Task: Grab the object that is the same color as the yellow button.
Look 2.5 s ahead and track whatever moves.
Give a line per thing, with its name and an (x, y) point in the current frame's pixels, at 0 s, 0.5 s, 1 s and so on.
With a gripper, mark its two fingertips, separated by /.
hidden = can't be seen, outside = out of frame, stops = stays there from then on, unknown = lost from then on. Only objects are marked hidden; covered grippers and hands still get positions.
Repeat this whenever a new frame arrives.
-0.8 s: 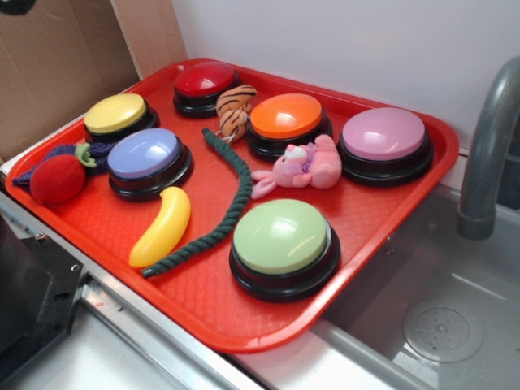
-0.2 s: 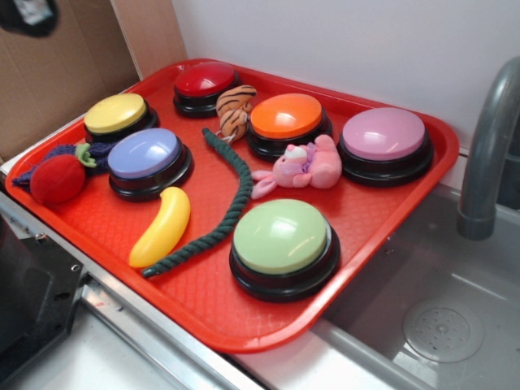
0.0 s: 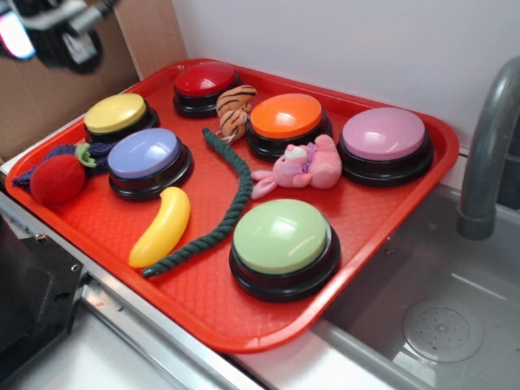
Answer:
yellow toy banana: (163, 228) (163, 228) (163, 228) (157, 228) (158, 228) (138, 163)
robot's right gripper: (25, 46)/(74, 53) (87, 145)/(154, 146) (125, 203)/(191, 197) (145, 230)/(195, 221) (156, 232)/(196, 226) (145, 138)/(183, 142)

